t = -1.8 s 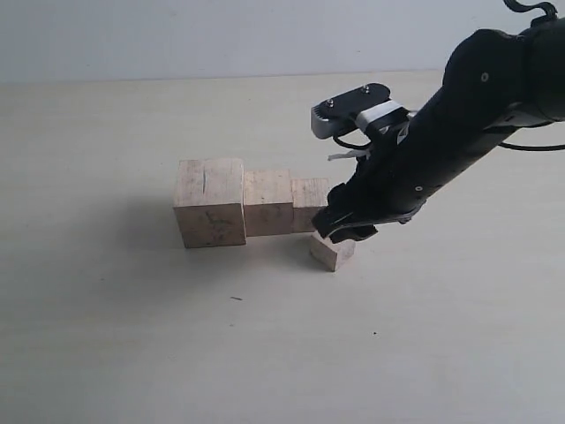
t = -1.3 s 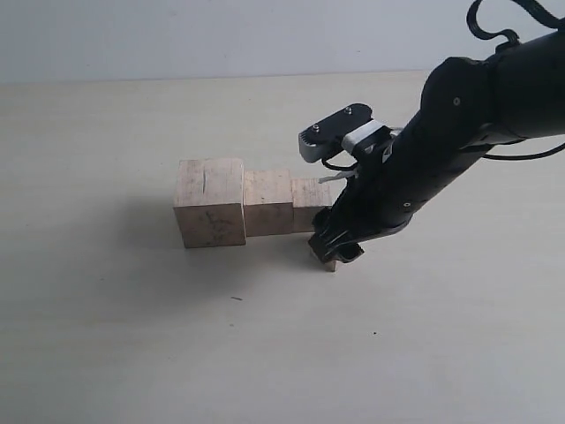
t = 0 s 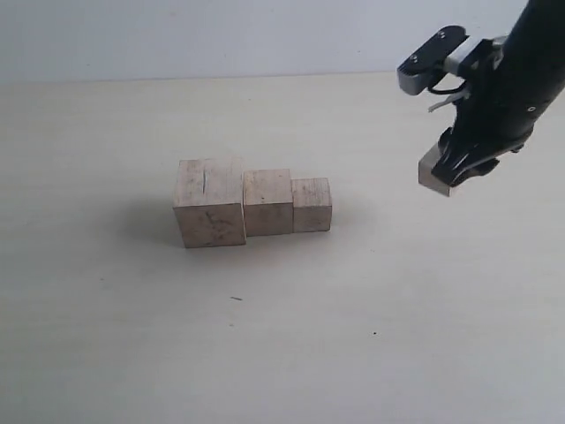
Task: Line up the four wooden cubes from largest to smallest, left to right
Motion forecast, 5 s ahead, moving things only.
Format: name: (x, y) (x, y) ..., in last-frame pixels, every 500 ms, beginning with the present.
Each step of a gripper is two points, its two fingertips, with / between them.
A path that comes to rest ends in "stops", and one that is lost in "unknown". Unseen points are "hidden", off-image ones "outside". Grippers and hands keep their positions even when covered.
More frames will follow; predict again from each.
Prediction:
smallest wooden cube: (438, 172) (409, 182) (379, 191) (356, 200) (357, 204) (358, 206) (358, 206) (355, 206) (346, 207) (343, 209) (342, 210)
robot's right gripper: (445, 181)/(468, 158) (402, 197)/(405, 168) (376, 212)/(378, 185) (370, 211)/(372, 185) (361, 206)/(365, 178) (402, 172)/(402, 172) (401, 202)/(402, 202) (388, 207)/(388, 207) (363, 202)/(363, 202) (360, 205)/(360, 205) (360, 206)/(360, 206)

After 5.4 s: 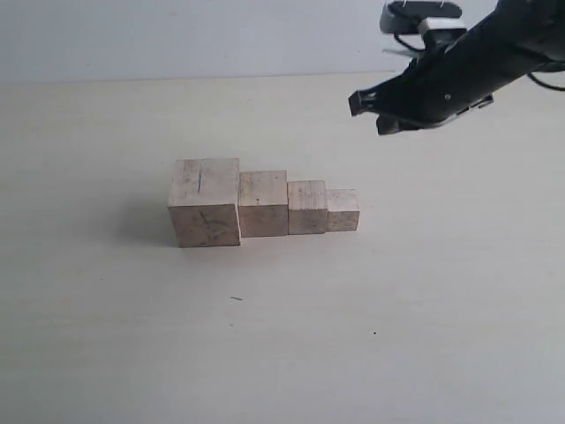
robot's right gripper: (379, 131)/(380, 131) outside (451, 48)/(452, 48) (497, 38)/(497, 38) (508, 27)/(508, 27) outside outside outside outside outside outside

